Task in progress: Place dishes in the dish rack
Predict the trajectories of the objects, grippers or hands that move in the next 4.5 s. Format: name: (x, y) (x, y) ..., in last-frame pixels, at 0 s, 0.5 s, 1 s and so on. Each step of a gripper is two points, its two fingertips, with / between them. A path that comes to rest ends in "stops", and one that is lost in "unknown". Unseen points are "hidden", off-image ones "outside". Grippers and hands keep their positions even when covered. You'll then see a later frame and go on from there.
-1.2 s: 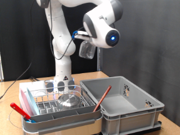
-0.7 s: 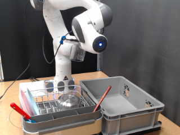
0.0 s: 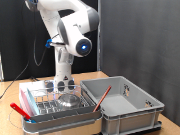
clear plastic cup: (66, 56) (59, 60) (56, 68) (57, 72) (58, 75) (59, 77) (59, 80) (59, 83) (60, 86) (60, 88)
robot gripper: (61, 50)/(73, 51) (54, 54)/(66, 56) (51, 62)/(63, 63) (52, 66)/(64, 67) (54, 68)/(66, 69) (54, 71)/(66, 72) (54, 73)/(66, 75) (54, 76)/(66, 77) (54, 79)/(67, 81) (55, 79)/(70, 81)

